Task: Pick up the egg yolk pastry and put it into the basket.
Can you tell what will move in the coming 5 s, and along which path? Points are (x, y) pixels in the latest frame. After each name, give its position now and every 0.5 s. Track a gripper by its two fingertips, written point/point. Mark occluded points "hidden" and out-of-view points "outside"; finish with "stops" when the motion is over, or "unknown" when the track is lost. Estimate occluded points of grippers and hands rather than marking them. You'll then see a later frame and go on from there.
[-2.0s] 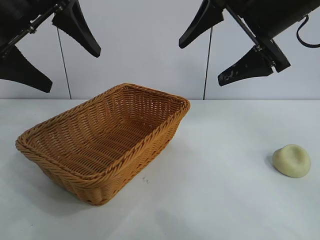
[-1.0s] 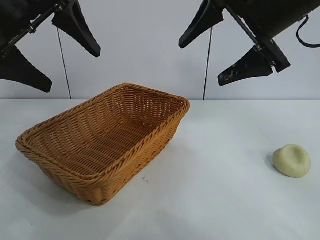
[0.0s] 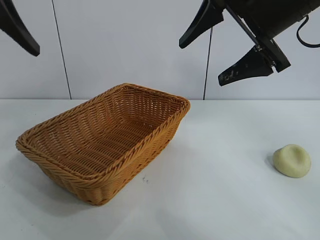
wicker basket: (103, 142) (103, 142) (103, 142) (103, 142) (103, 142) (105, 142) (117, 142) (132, 133) (142, 139) (142, 149) (142, 152)
robot's left gripper: outside/(22, 62) outside/(31, 99) (20, 167)/(58, 135) (12, 201)/(48, 166) (28, 190)/(61, 158) (32, 202)/(61, 176) (52, 181)/(57, 177) (60, 148)/(65, 145) (73, 140)/(78, 139) (75, 151)/(79, 150) (67, 158)/(91, 151)

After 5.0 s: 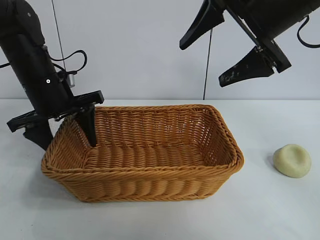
robot's left gripper: (67, 158)/(91, 151) (58, 121)/(90, 115) (24, 79)/(56, 79) outside/(8, 77) outside outside stops
robot's right gripper: (192, 63)/(217, 85) (192, 63)/(217, 85) (191, 63)/(217, 85) (191, 64)/(217, 86) (191, 64)/(217, 86) (192, 64)/(217, 86) (191, 64)/(217, 86) (198, 59)/(224, 79) (278, 82)/(312, 86) (297, 112)/outside (290, 165)/(319, 166)

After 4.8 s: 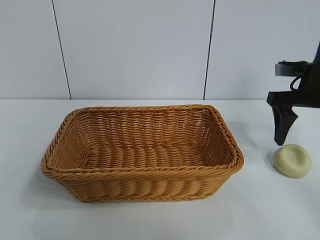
pale yellow egg yolk pastry: (291, 160) (292, 160) (294, 158) (296, 154) (302, 104) (261, 70) (188, 90) (149, 141) (149, 148) (149, 153) (149, 155)
robot's right gripper: (291, 151)/outside (288, 163)/(313, 165) (294, 166)/(308, 167) (301, 162)/(305, 162) (308, 101)/(312, 101) (267, 72)/(271, 72) (178, 83)/(181, 83) (151, 140)/(154, 139) (143, 157)/(163, 152) (137, 98)/(164, 91) (198, 67)/(224, 63)

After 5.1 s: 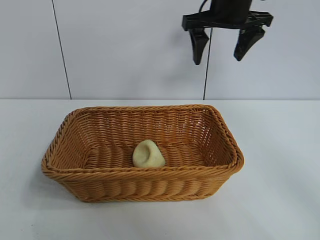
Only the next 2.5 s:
robot's right gripper: (211, 65)/(237, 63) (264, 62)/(292, 61) (277, 68)/(308, 67) outside outside outside

